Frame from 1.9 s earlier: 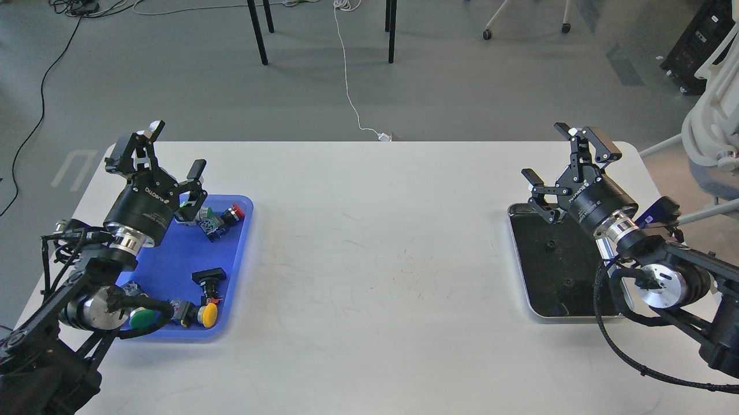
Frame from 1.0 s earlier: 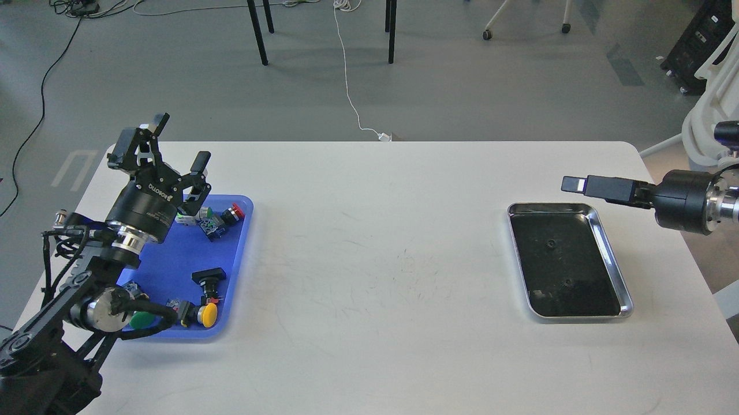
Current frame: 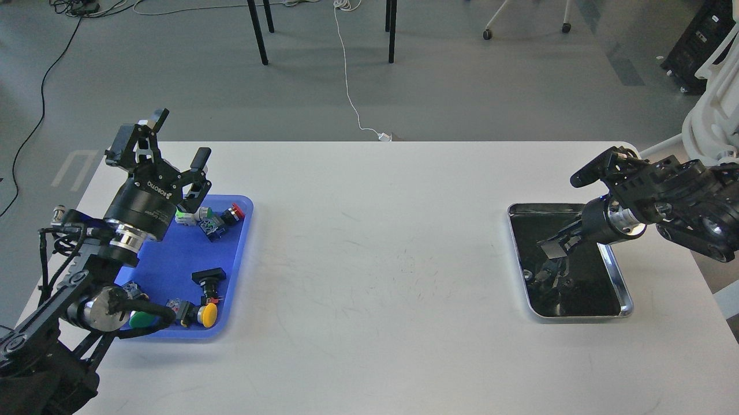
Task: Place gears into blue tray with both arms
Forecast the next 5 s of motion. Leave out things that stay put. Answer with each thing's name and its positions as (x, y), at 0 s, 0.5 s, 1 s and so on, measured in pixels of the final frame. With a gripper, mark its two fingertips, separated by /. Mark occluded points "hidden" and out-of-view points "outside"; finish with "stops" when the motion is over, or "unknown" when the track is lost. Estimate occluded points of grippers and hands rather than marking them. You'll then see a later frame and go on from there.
small black gear: (551, 243) (551, 243) (551, 243) (554, 222) (472, 194) (402, 218) (389, 250) (391, 272) stops
robot's left gripper: (163, 113)/(205, 148) (163, 117)/(205, 152) (163, 118)/(204, 153) (162, 117)/(203, 152) (155, 111)/(197, 146) (144, 108)/(187, 144) (145, 110)/(188, 146) (145, 118)/(187, 153) stops
robot's right gripper: (543, 248)/(567, 229) (544, 255)/(562, 241) (546, 250)/(553, 245) (549, 236)/(556, 232) (488, 185)/(494, 180) (390, 222)/(395, 215) (387, 251)/(392, 244) (390, 274)/(396, 265) (391, 283)/(398, 273) (386, 287)/(402, 262) (341, 215)/(372, 204)

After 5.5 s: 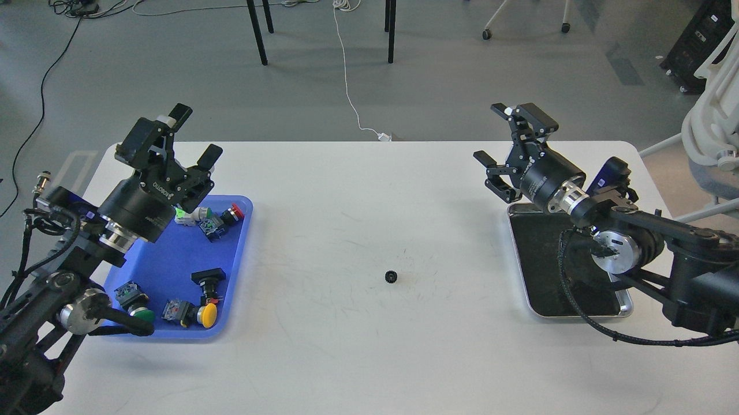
small black gear: (391, 277) (391, 277) (391, 277) (391, 277) (391, 277) (370, 255) (236, 239) (174, 246) (167, 256) stops
robot's left gripper: (183, 109)/(215, 147) (394, 232)/(369, 216) (393, 281)/(378, 246) (404, 288)/(392, 259) (396, 283)/(393, 276) (387, 269)/(385, 264) (224, 223)/(220, 220) (170, 247)/(164, 244) (176, 260)/(149, 245) (215, 134)/(193, 143) (176, 100)/(209, 140)
robot's right gripper: (491, 107)/(474, 150) (587, 134)/(547, 173) (597, 156)/(558, 194) (601, 156)/(562, 194) (601, 157)/(561, 195) (600, 157)/(561, 195) (587, 155)/(550, 194) (583, 156)/(546, 195) (583, 157)/(547, 196) (584, 157)/(547, 196) (556, 175)/(543, 218)

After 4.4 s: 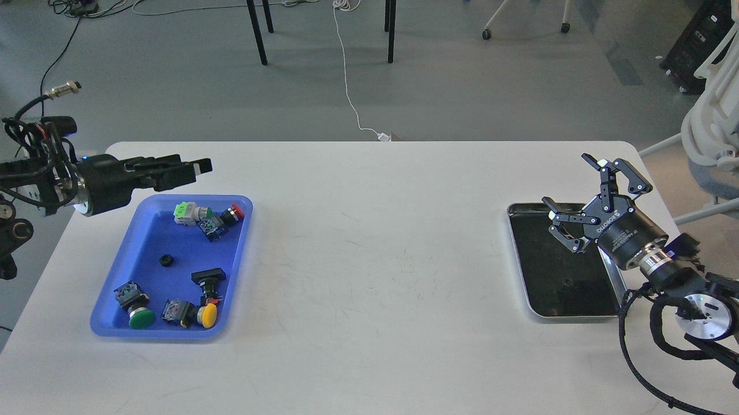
small black gear: (567, 282) (567, 282) (567, 282) (567, 282) (567, 282) (563, 285) (561, 286) (515, 264) (458, 236) (416, 258) (400, 279)
robot's left gripper: (211, 153)/(184, 155) (178, 93)/(209, 134) (169, 121)/(204, 159) (169, 122)/(204, 160) (169, 122)/(203, 160) (168, 123)/(202, 160) (167, 124)/(201, 161) (167, 124)/(201, 161) (163, 120)/(197, 158) (148, 119)/(185, 156) (143, 119)/(179, 157)
robot's right gripper: (584, 156)/(547, 196) (559, 172)/(541, 215) (554, 214)/(583, 223) (561, 267)/(593, 247) (563, 285)/(586, 266) (556, 292)/(574, 276) (559, 288)/(567, 280) (551, 275)/(558, 268) (462, 234)/(468, 226) (393, 261)/(400, 253) (393, 280)/(402, 270)

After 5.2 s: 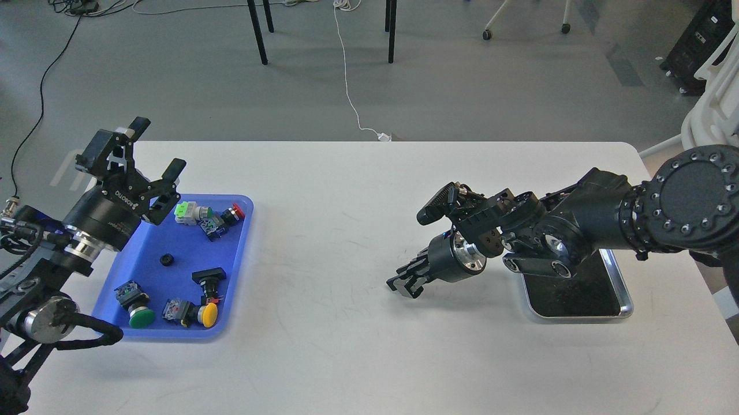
small black gear: (401, 284) (401, 285) (401, 285) (401, 285) (401, 285) (401, 285) (401, 285) (401, 285) (328, 230) (190, 238) (174, 233)
robot's left gripper: (143, 121)/(179, 159) (143, 122)/(178, 160) (227, 144)/(235, 173) (374, 274)/(352, 238) (405, 293)/(391, 259) (404, 298)/(391, 266) (407, 298)/(399, 279) (406, 291)/(403, 284) (341, 232)/(337, 223) (192, 243)/(187, 236) (180, 234)/(173, 228)
robot's right gripper: (393, 287)/(402, 276) (378, 260)/(405, 236) (475, 146)/(484, 178) (557, 177)/(534, 216) (562, 178)/(539, 217) (562, 178)/(539, 217) (562, 179)/(539, 219) (560, 181)/(537, 221) (557, 181)/(533, 220) (549, 180)/(526, 220) (548, 182)/(525, 222)

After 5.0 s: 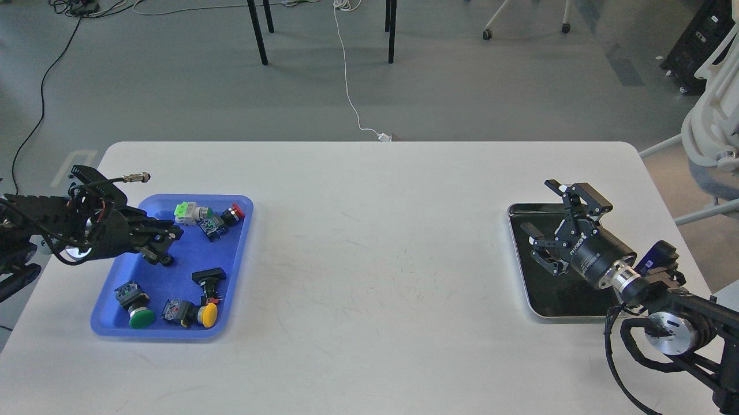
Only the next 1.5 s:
robot's left gripper: (179, 233)/(172, 228) (179, 247)/(152, 227) (203, 174)/(170, 167) (201, 134)/(218, 170)

